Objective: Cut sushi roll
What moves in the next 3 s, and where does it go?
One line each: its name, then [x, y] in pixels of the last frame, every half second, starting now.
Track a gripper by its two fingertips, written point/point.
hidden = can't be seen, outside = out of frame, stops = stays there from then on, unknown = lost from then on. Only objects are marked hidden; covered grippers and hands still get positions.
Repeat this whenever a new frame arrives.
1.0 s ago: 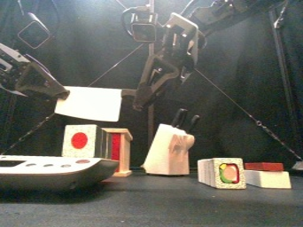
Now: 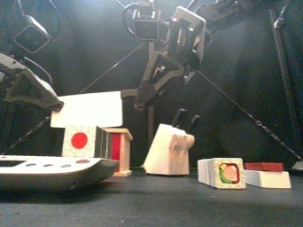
toy cleaver with white blade: [93, 108] [92, 110] [90, 113] [86, 121] [83, 132] [79, 135] [77, 136]
toy sushi roll with red centre: [87, 142] [87, 142] [86, 142] [84, 142] [81, 141] [79, 141] [77, 140]
left gripper: [60, 109]/[63, 104] [59, 111]/[62, 105] [57, 112]/[60, 107] [53, 117]/[57, 111] [50, 128]/[54, 122] [45, 132]/[49, 126] [41, 133]/[45, 127]
right gripper: [139, 109]/[141, 103] [138, 111]/[140, 106] [136, 116]/[138, 110] [134, 125]/[136, 119] [132, 140]/[134, 133] [131, 142]/[133, 135] [130, 141]/[132, 135]

